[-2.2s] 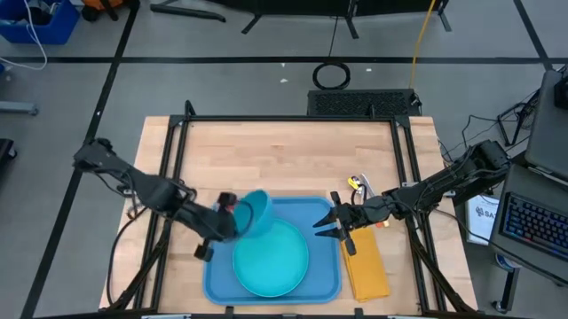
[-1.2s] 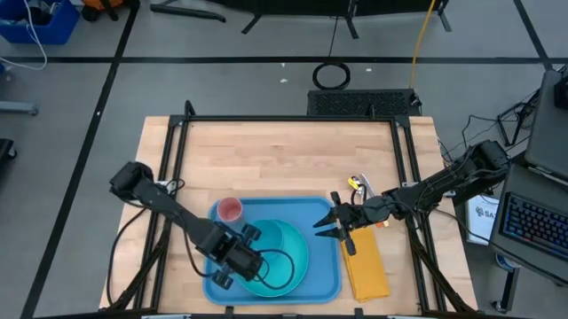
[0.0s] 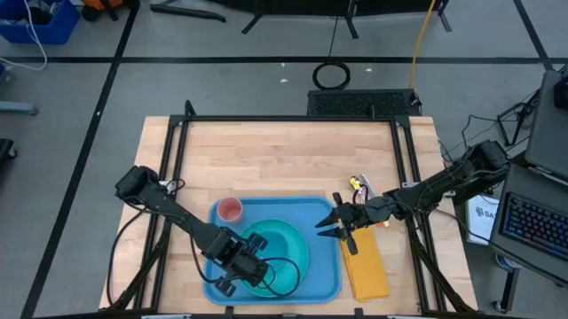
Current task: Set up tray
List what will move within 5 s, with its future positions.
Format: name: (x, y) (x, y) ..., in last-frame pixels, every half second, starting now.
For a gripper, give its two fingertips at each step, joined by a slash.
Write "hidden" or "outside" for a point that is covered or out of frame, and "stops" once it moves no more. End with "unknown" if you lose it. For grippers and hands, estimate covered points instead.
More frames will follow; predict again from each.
robot's left gripper: (250, 270)/(250, 270) (254, 269)/(252, 273) (247, 265)/(247, 265) (239, 253)/(239, 253) (235, 245)/(235, 245) (232, 239)/(232, 239) (231, 240)/(230, 241) (230, 240)/(230, 240) (231, 239)/(230, 239) (231, 239)/(230, 239) (224, 253)/(224, 253)
robot's right gripper: (317, 233)/(316, 227) (317, 233)/(316, 227) (317, 233)/(316, 227) (323, 251)/(321, 246) (317, 283)/(317, 283) (304, 291)/(304, 291) (300, 280)/(300, 280) (294, 287)/(294, 287) (290, 281)/(290, 281) (287, 274)/(287, 274) (294, 278)/(294, 278)

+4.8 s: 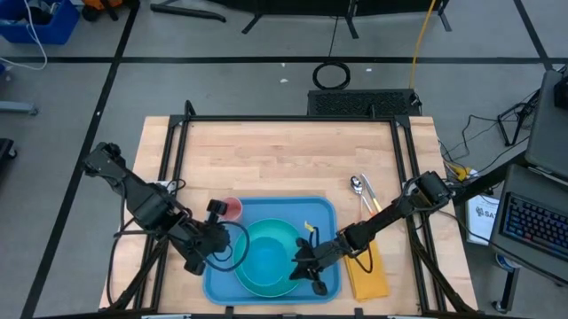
robot's left gripper: (227, 242)/(227, 243) (222, 274)/(222, 274) (228, 274)/(228, 275) (233, 271)/(233, 271) (240, 270)/(240, 270) (239, 266)/(239, 266) (232, 266)/(232, 266) (225, 261)/(225, 261) (225, 260)/(225, 261) (226, 259)/(226, 260) (240, 252)/(239, 254)
robot's right gripper: (290, 279)/(290, 279) (295, 274)/(295, 274) (295, 274)/(295, 274) (295, 274)/(295, 274) (295, 274)/(295, 274) (295, 274)/(295, 274) (310, 262)/(310, 262) (310, 257)/(310, 257) (307, 259)/(307, 259) (304, 260)/(304, 260) (318, 258)/(319, 256)

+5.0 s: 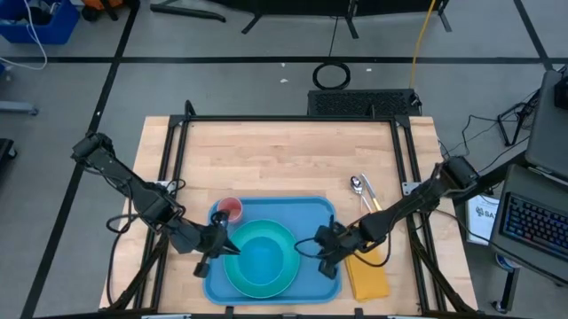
yellow napkin: (365, 264) (365, 264) (365, 264) (365, 264) (365, 264) (361, 264) (359, 261) (358, 259) (356, 253) (333, 245) (334, 242)
robot's right gripper: (318, 258)/(319, 256) (348, 257)/(355, 252) (368, 258)/(375, 254) (375, 260)/(384, 256) (373, 259)/(380, 255) (367, 260)/(369, 259) (367, 261)/(367, 261) (360, 256)/(360, 256) (351, 250)/(351, 250) (336, 242)/(336, 242) (339, 239)/(339, 239)

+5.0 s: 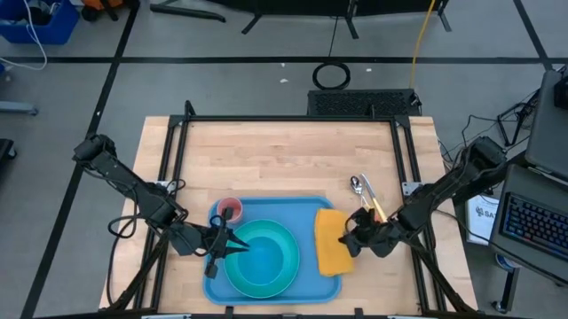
yellow napkin: (334, 242) (327, 246) (322, 243) (320, 245) (320, 247) (317, 246) stops
robot's right gripper: (339, 239)/(339, 239) (334, 243)/(334, 243) (332, 243)/(332, 243) (330, 245)/(330, 245) (330, 245)/(331, 243) (326, 239)/(329, 235) (323, 237)/(326, 234) (328, 249)/(330, 247) (325, 239)/(327, 236) (318, 225)/(319, 220) (318, 219)/(316, 212)

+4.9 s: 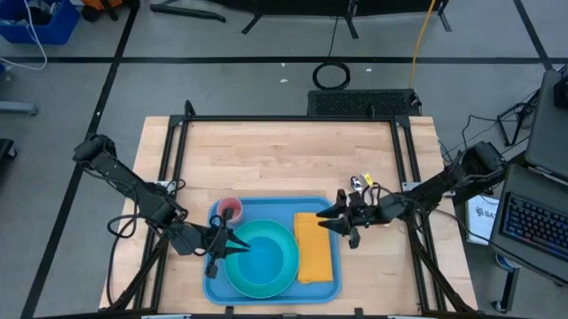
robot's right gripper: (318, 221)/(316, 214) (320, 210)/(321, 206) (337, 203)/(339, 201) (362, 208)/(365, 206) (360, 212)/(365, 210) (359, 211)/(365, 208) (361, 211)/(367, 208) (363, 208)/(368, 206) stops

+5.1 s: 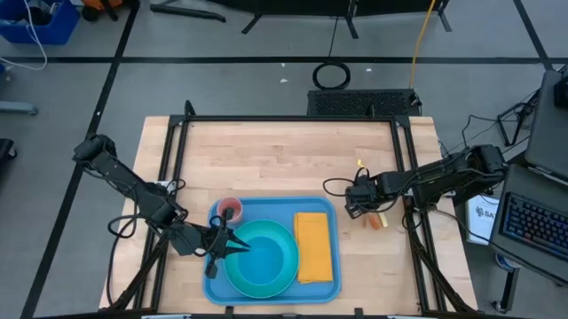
orange-handled spoon: (363, 205) (358, 206) (353, 208) stops
cream-handled knife: (375, 200) (375, 200) (375, 200) (375, 200) (375, 200) (375, 200) (375, 200) (369, 197) (364, 198) (343, 203) (323, 225)
robot's right gripper: (364, 205)/(368, 203) (352, 210)/(353, 210) (349, 211)/(354, 208) (361, 201)/(366, 198) (375, 204)/(383, 201) (380, 210)/(388, 208) (379, 210)/(381, 210) (373, 204)/(375, 204) (364, 203)/(366, 203) (345, 212)/(346, 212) (323, 231)/(324, 231)

